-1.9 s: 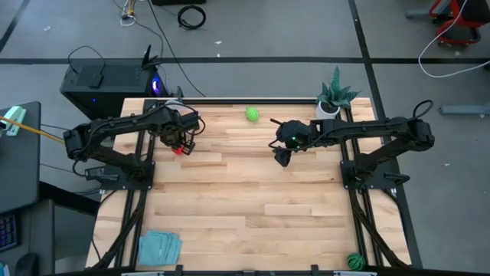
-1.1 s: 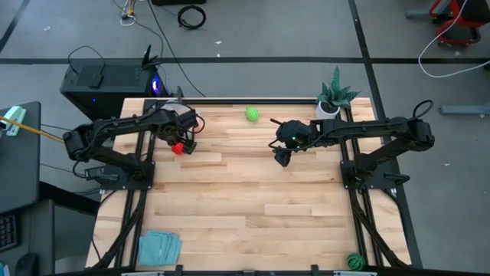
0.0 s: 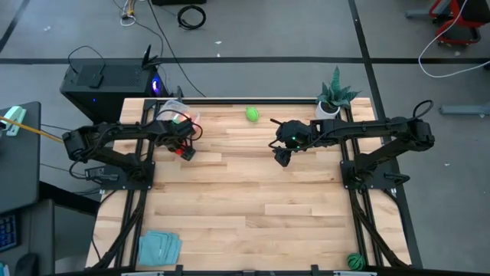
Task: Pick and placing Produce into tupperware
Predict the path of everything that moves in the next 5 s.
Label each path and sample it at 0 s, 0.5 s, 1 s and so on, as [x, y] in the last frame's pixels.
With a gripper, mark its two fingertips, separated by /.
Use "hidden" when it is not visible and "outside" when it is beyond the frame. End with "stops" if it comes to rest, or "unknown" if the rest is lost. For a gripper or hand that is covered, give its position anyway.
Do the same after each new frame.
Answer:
red toy fruit: [178, 150] [178, 150] [175, 149] [176, 129] [175, 116] stops
robot's left gripper: [174, 144]/[186, 152] [175, 145]/[184, 152] [174, 151]/[184, 158] [177, 122]/[187, 130] [171, 108]/[182, 115] stops

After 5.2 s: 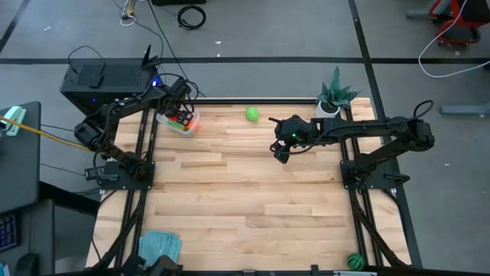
light green toy fruit: [252, 114] [252, 114] [252, 114] [252, 114] [252, 114] [252, 114] [252, 114] [252, 114] [251, 112] [247, 111] [231, 116]
robot's left gripper: [168, 111]/[180, 118] [164, 108]/[178, 117] [173, 102]/[187, 113] [182, 109]/[194, 122] [183, 109]/[195, 123] [183, 109]/[195, 123] [183, 109]/[195, 123] [183, 109]/[195, 122] [183, 109]/[195, 122] [183, 109]/[195, 122] [201, 118]/[206, 134]
robot's right gripper: [271, 146]/[277, 134] [271, 146]/[277, 134] [271, 146]/[277, 134] [265, 142]/[272, 131] [261, 126]/[270, 119] [256, 114]/[265, 109] [247, 113]/[257, 107] [249, 117]/[258, 112] [249, 118]/[256, 114] [247, 115]/[253, 111] [235, 124]/[238, 117]

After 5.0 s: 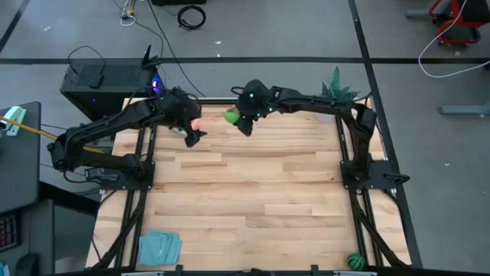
light green toy fruit: [231, 116] [224, 129] [226, 129] [226, 131] [226, 131] [227, 130] [219, 117] [198, 106] [177, 115] stops
robot's left gripper: [201, 118]/[206, 134] [215, 119]/[216, 137] [225, 122]/[225, 141] [226, 127]/[226, 139] [226, 128]/[226, 138] [226, 127]/[226, 138] [221, 118]/[222, 128] [191, 101]/[197, 109] [169, 108]/[176, 114] [170, 112]/[177, 118] [169, 111]/[178, 119]
robot's right gripper: [235, 124]/[238, 117] [230, 135]/[231, 126] [230, 135]/[231, 126] [230, 135]/[231, 126] [230, 136]/[231, 126] [231, 134]/[233, 120] [246, 133]/[247, 119] [255, 144]/[256, 130] stops

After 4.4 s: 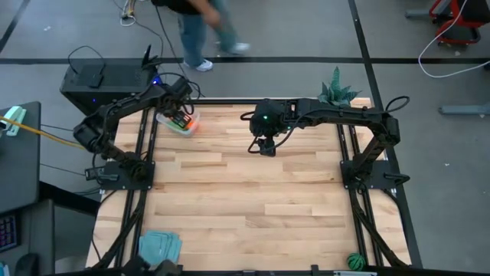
robot's left gripper: [169, 112]/[176, 118] [170, 111]/[178, 119] [169, 110]/[177, 118] [172, 102]/[180, 109] [186, 107]/[193, 116] [193, 110]/[199, 119] [200, 115]/[205, 125] [207, 118]/[212, 128] stops
robot's right gripper: [254, 143]/[255, 130] [254, 143]/[255, 130] [260, 145]/[261, 131] [286, 166]/[291, 153] [305, 201]/[316, 192] [328, 225]/[343, 221] [341, 245]/[358, 243] [337, 261]/[353, 260] [342, 270]/[358, 270] [344, 268]/[359, 268] [349, 268]/[365, 267]

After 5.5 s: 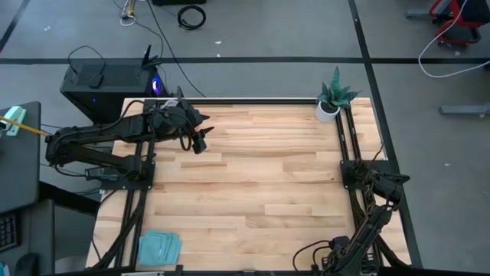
striped toy watermelon: [355, 261] [349, 247] [348, 230] [341, 203] [334, 179] [331, 168] [333, 158] [334, 148] [333, 142] [331, 137] [332, 133]
robot's left gripper: [209, 118]/[213, 127] [209, 118]/[213, 127] [209, 118]/[213, 127] [209, 118]/[213, 127] [210, 118]/[214, 127] [216, 120]/[220, 129] [216, 120]/[220, 129] [216, 120]/[220, 129] [216, 120]/[220, 129] [223, 125]/[226, 134] [226, 122]/[228, 131]
robot's right gripper: [352, 268]/[367, 268] [345, 262]/[360, 261] [343, 241]/[358, 239] [334, 218]/[348, 216] [331, 210]/[345, 207] [325, 185]/[339, 182] [320, 165]/[333, 160] [319, 148]/[332, 144] [322, 144]/[334, 141] [319, 144]/[331, 140] [321, 135]/[334, 132]

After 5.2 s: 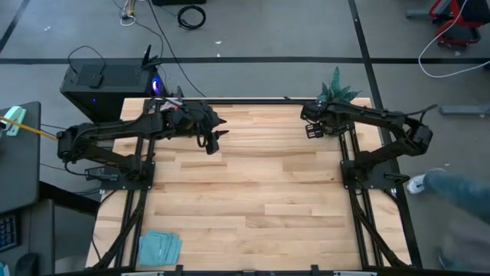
robot's right gripper: [323, 134]/[335, 131] [331, 134]/[343, 132] [329, 130]/[341, 128] [326, 134]/[337, 131] [311, 144]/[320, 138] [314, 129]/[325, 125] [318, 132]/[330, 128] [318, 132]/[330, 129] [318, 131]/[329, 128] [317, 129]/[329, 126] [318, 129]/[336, 126]

